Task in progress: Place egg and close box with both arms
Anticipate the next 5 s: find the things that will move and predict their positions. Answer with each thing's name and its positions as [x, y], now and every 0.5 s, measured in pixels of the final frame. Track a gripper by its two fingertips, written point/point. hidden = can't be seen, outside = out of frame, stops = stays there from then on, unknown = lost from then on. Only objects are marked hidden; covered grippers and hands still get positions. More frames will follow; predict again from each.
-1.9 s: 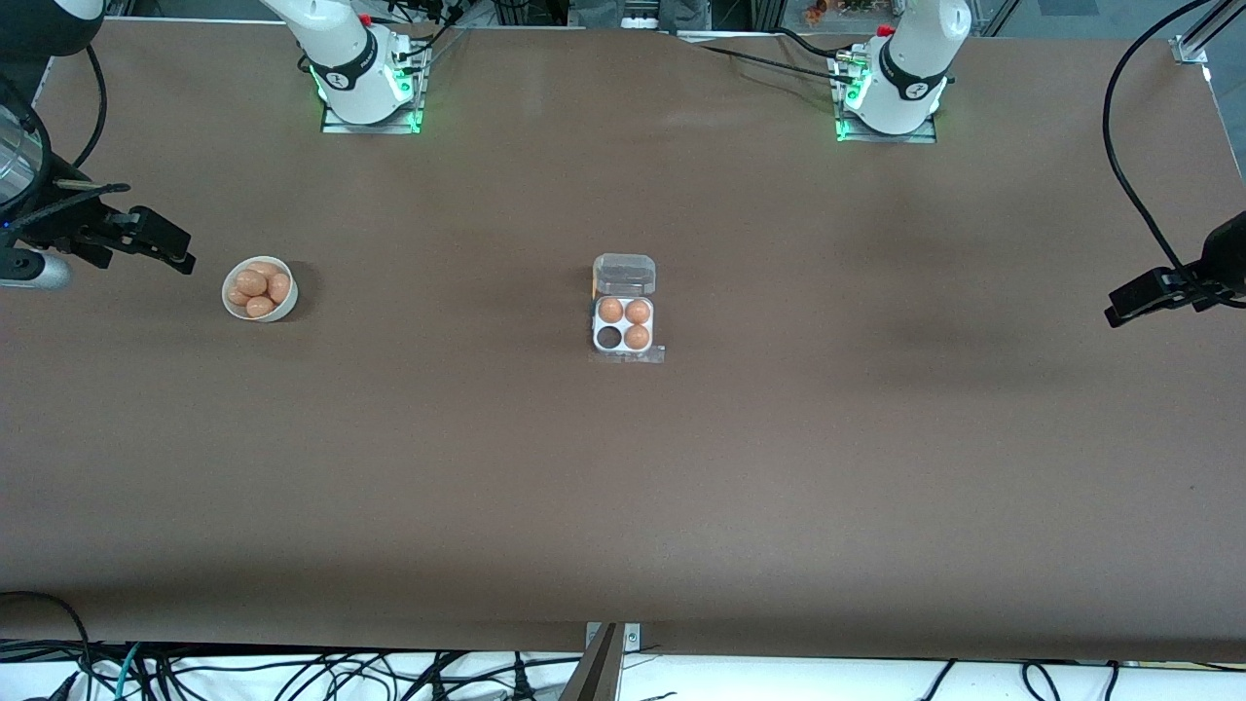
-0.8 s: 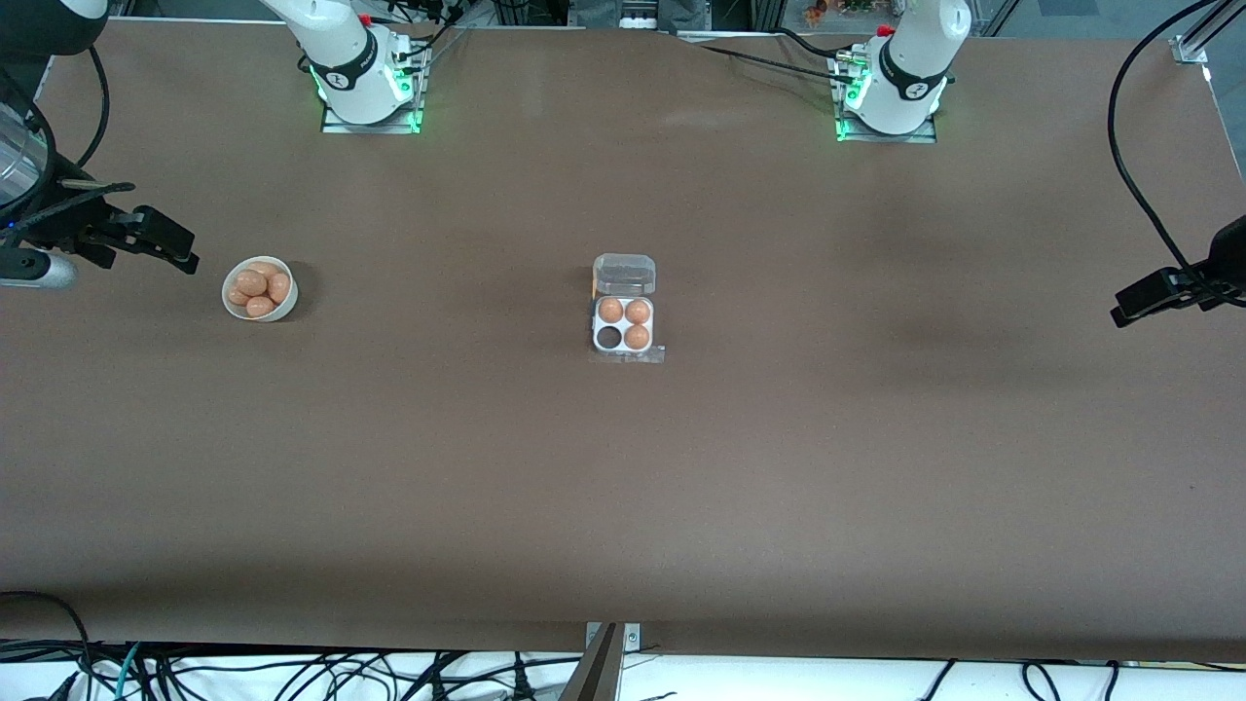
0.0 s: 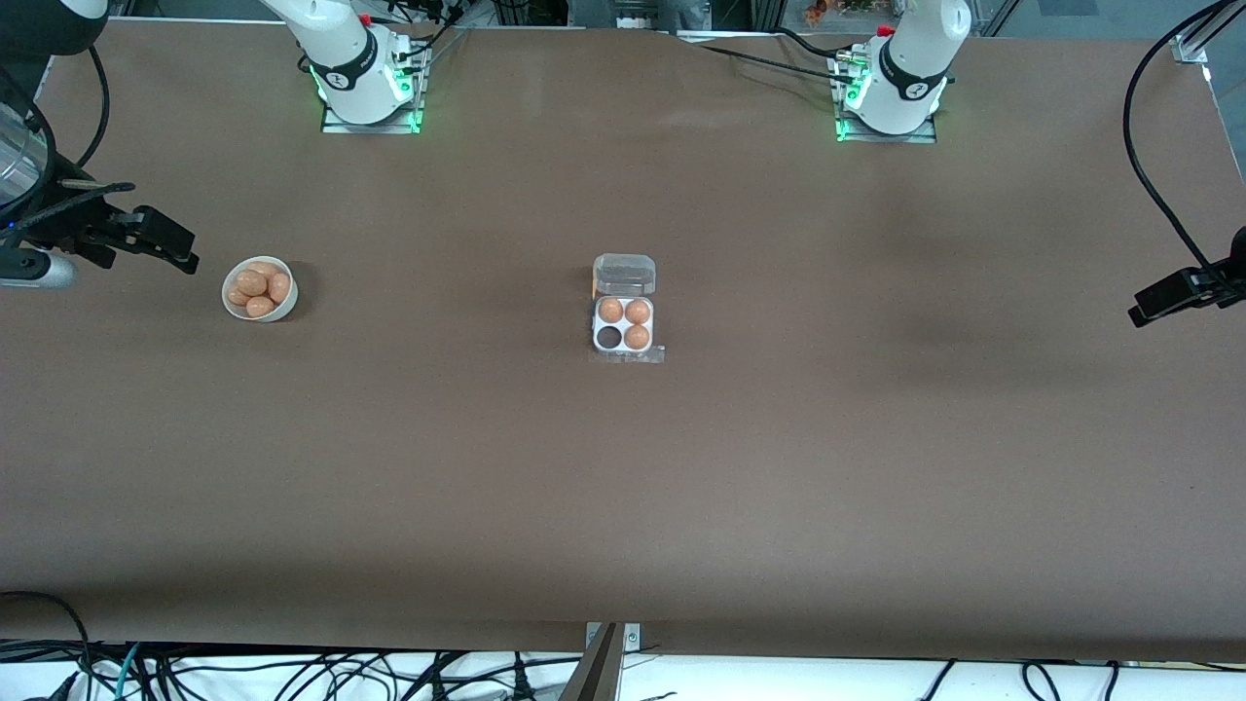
robot's right gripper: [115, 262]/[191, 267] [115, 262]/[191, 267] [115, 262]/[192, 267] [155, 275]/[226, 279] [176, 278]/[241, 284] [208, 273]/[263, 281] [216, 289]/[268, 296] [223, 289]/[274, 296] stops

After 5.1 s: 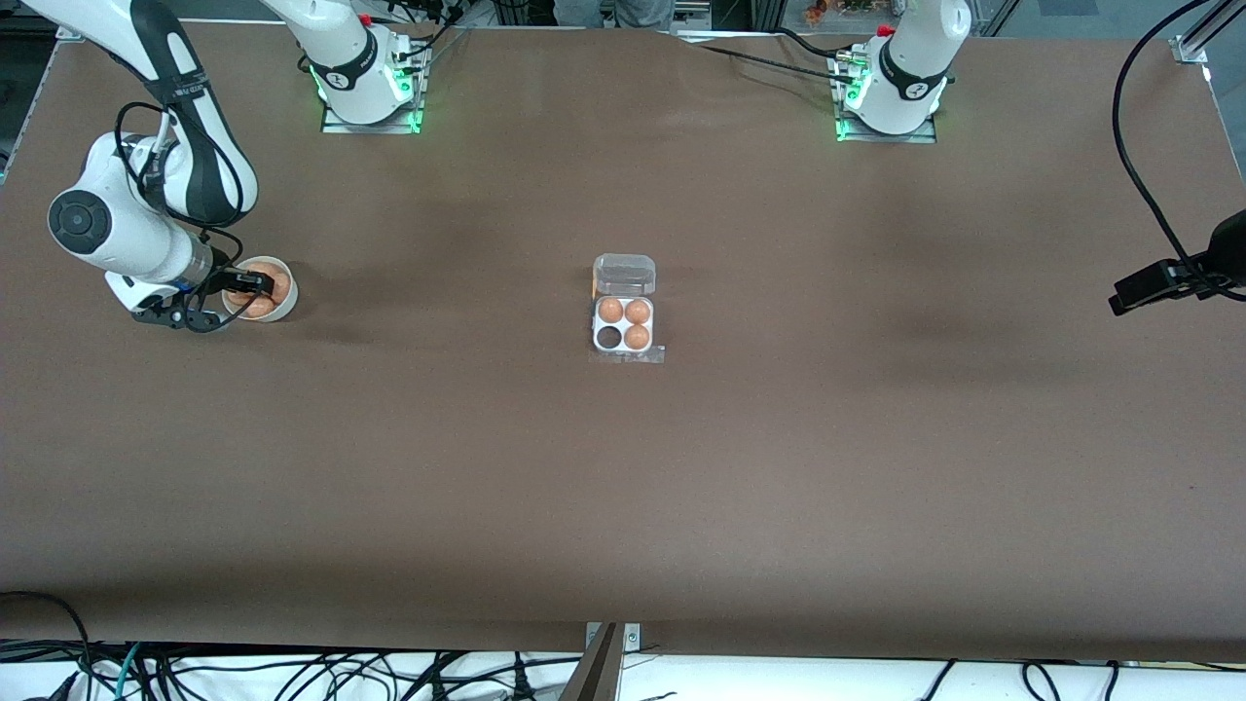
brown egg: [251, 282] [251, 282] [251, 282] [274, 291] [298, 300] [322, 309] [426, 319] [535, 329] [605, 335] hidden hidden
robot's left gripper: [1117, 306]/[1194, 291] [1115, 307]/[1193, 291] [1111, 307]/[1189, 292] [1111, 307]/[1188, 292] [1111, 307]/[1188, 292] [1110, 307]/[1188, 292] [1110, 307]/[1188, 292] [1084, 309]/[1161, 297] [1070, 313]/[1147, 302] [1069, 313]/[1146, 302] [1056, 312]/[1133, 303]
robot's right gripper: [234, 287]/[266, 292] [238, 285]/[266, 289] [238, 287]/[264, 290] [235, 285]/[260, 289] [224, 289]/[252, 292] [298, 313]/[327, 317] [425, 318]/[451, 328] [522, 307]/[546, 321] [576, 309]/[598, 325] [593, 319]/[614, 334] [597, 325]/[618, 340]

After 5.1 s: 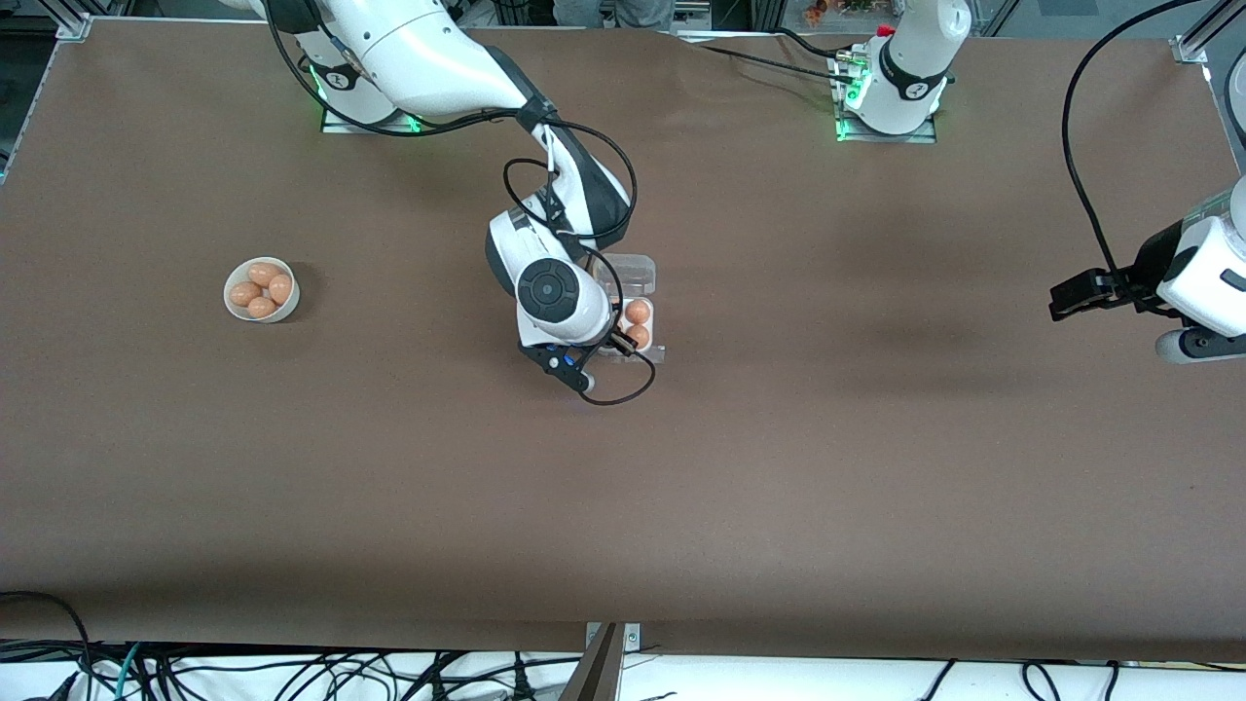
robot's left gripper: [1056, 312]/[1133, 303] [1050, 312]/[1127, 304] [1028, 309]/[1105, 304] [861, 271]/[932, 282] [746, 244]/[809, 252] [664, 204]/[695, 207] [658, 197]/[659, 197] [644, 217]/[645, 217] [631, 233]/[631, 233] [631, 254]/[632, 254] [633, 273]/[634, 273]
robot's right gripper: [597, 325]/[618, 340] [595, 321]/[624, 341] [575, 335]/[619, 362] [470, 359]/[522, 380] [351, 368]/[412, 380] [245, 370]/[311, 380] [159, 320]/[231, 330] [111, 260]/[185, 270] [120, 266]/[194, 277] stops

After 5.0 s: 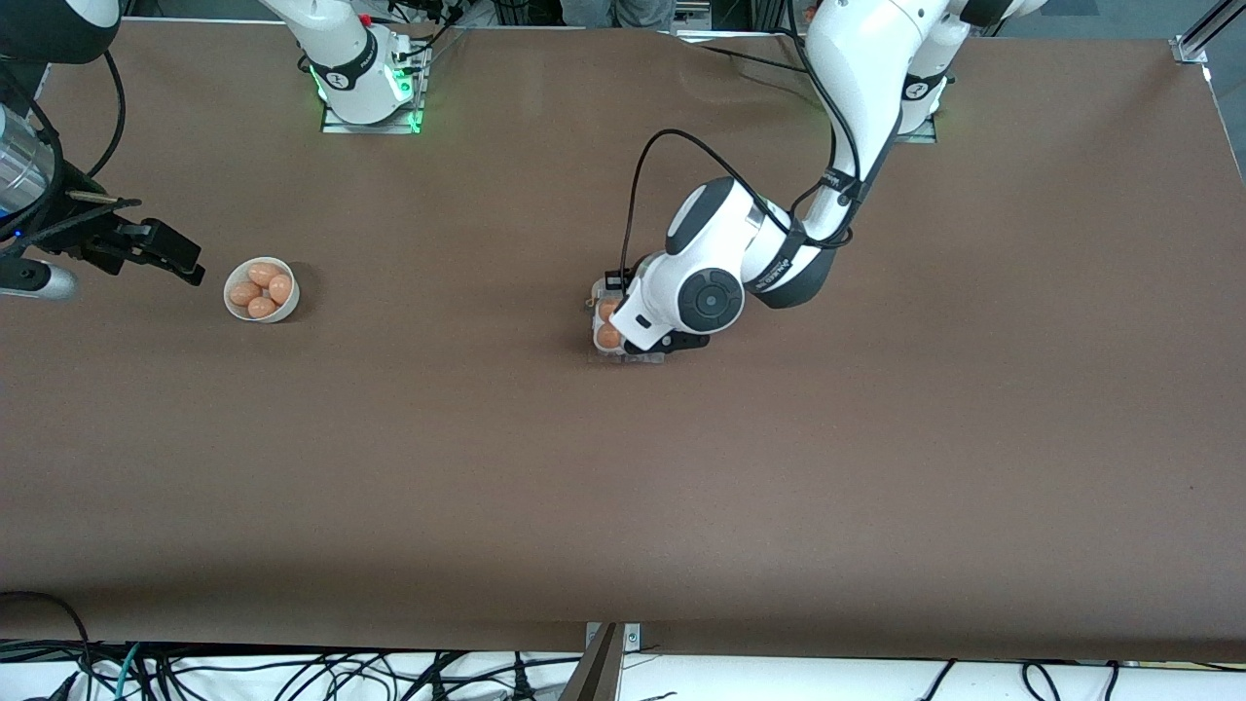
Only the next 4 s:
robot's left gripper: [633, 272]/[633, 271] [654, 308]/[660, 307] [770, 376]/[822, 366] [854, 407]/[921, 393] [1004, 390]/[1081, 382] [1112, 335]/[1194, 330] [1091, 300]/[1171, 296] [1067, 304]/[1145, 301] [1080, 303]/[1157, 296]

